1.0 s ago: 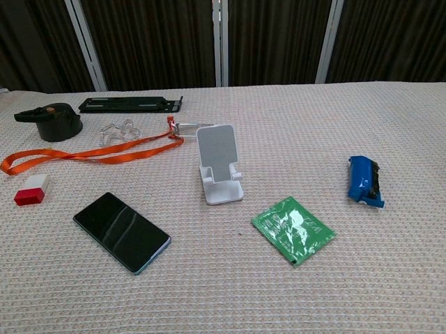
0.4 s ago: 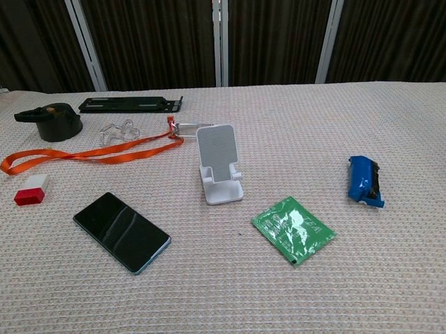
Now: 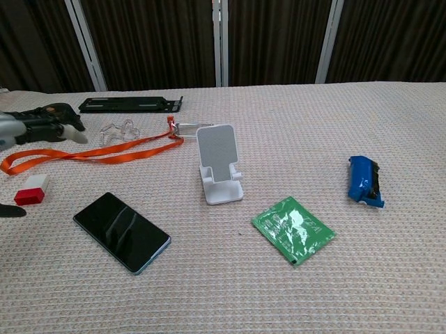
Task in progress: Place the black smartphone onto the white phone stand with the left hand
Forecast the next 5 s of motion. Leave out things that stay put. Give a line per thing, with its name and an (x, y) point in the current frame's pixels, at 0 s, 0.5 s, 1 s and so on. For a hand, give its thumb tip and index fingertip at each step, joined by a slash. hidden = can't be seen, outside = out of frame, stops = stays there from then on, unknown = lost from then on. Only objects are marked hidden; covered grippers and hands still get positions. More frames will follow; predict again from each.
black smartphone: (122, 232) (122, 232) (122, 233) (119, 230) (117, 190) (143, 124) (190, 110) (211, 117) (216, 128) (218, 130) (220, 131)
left robot hand: (25, 212)/(85, 141) (82, 243)/(134, 194) (94, 250)/(143, 205) (96, 248)/(131, 211) (95, 209)/(103, 182) (120, 136)/(128, 113) (165, 111)/(177, 98) (188, 119)/(217, 112) (193, 130)/(237, 124) (195, 124)/(252, 117) (169, 100)/(218, 53)

